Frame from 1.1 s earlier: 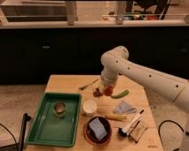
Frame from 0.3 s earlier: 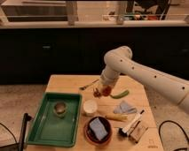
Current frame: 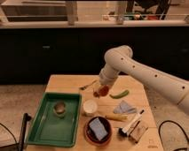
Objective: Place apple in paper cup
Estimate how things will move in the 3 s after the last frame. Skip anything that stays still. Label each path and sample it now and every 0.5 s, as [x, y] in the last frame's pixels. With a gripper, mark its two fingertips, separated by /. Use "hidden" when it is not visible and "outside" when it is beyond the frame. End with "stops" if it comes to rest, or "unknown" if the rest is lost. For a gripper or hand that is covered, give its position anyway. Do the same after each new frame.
red apple: [104, 91] [94, 93] [91, 97] [90, 100] [89, 101] [88, 103] [89, 108]
robot's right gripper: [102, 90]/[100, 90] [93, 92]/[91, 93] [89, 97]/[88, 98] [91, 99]/[85, 101] [96, 98]/[79, 104] [97, 97]/[77, 104] [97, 96]/[77, 103]

